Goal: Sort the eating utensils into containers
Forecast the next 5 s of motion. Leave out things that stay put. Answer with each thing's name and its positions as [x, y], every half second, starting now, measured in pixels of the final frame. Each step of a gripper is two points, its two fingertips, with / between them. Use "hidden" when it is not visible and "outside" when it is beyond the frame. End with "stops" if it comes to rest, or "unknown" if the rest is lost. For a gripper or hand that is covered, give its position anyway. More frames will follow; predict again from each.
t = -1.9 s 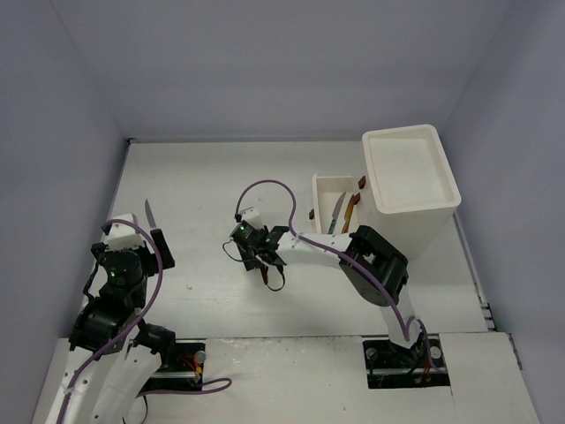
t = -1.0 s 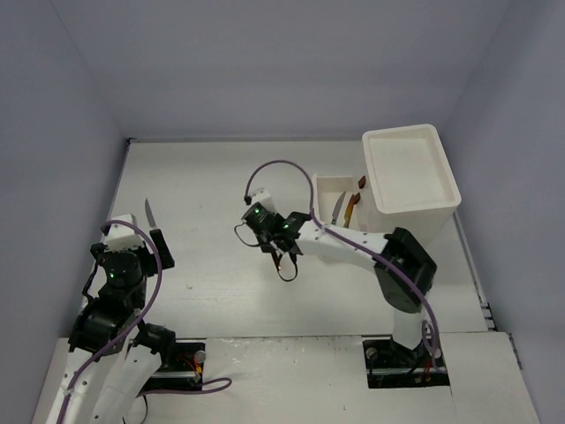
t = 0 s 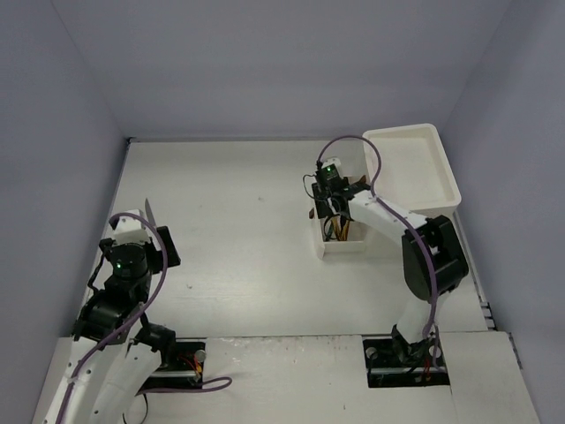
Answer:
pink-handled knife: [155, 228] hidden [155, 228] [155, 228] [180, 218] [243, 194] [250, 191] [255, 200] [254, 200] [293, 201] [342, 201]
robot's left gripper: [137, 248]/[170, 241] [159, 249]/[185, 241] [148, 245]/[164, 238] [156, 238]/[163, 235] [174, 234]/[176, 233] [238, 204]/[239, 204] [257, 207]/[257, 207] [260, 214]/[260, 213] [259, 214]/[260, 213] [219, 213]/[241, 207] [161, 228]/[188, 223]
robot's right gripper: [327, 212]/[340, 210] [317, 192]/[338, 187] [316, 220]/[336, 213] [312, 223]/[332, 216] [307, 224]/[327, 216] [268, 235]/[286, 223] [259, 234]/[277, 224] [261, 227]/[269, 223] [265, 226]/[265, 226] [291, 230]/[291, 230] [333, 221]/[333, 221]

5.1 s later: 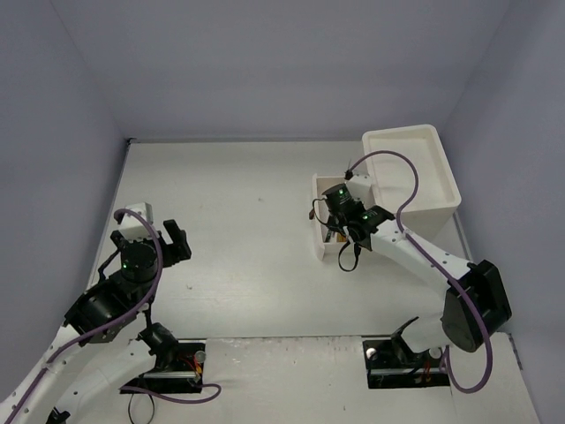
yellow knife: [343, 217] hidden hidden [343, 217] [343, 217] [343, 217] [348, 217] [355, 218] hidden hidden hidden
pink-handled knife: [349, 201] hidden hidden [345, 216] [345, 216] [345, 217] [347, 217] [350, 216] hidden hidden hidden
white drawer with brown handle: [340, 217] [340, 217] [340, 217] [340, 217] [340, 217] [342, 217] [348, 217] [361, 217] [378, 216] stops
green-handled knife: [332, 216] [332, 216] [332, 216] [331, 216] [331, 216] [332, 217] [338, 217] [345, 217] hidden hidden hidden
robot's left gripper: [156, 235]/[183, 230] [154, 245]/[182, 241] [160, 244]/[188, 241] [214, 230]/[238, 236] [273, 215]/[290, 228] [305, 220]/[314, 236] [319, 224]/[322, 236] [338, 211]/[340, 223] [353, 211]/[357, 223] [324, 195]/[334, 211] [208, 156]/[236, 166]
robot's right gripper: [337, 220]/[337, 220] [337, 227]/[338, 228] [324, 224]/[337, 228] [349, 160]/[371, 162] [364, 169]/[379, 170] [368, 172]/[372, 172] [367, 172]/[370, 172] [367, 172]/[370, 172] [367, 171]/[370, 171] [353, 168]/[375, 168] [394, 155]/[434, 159]

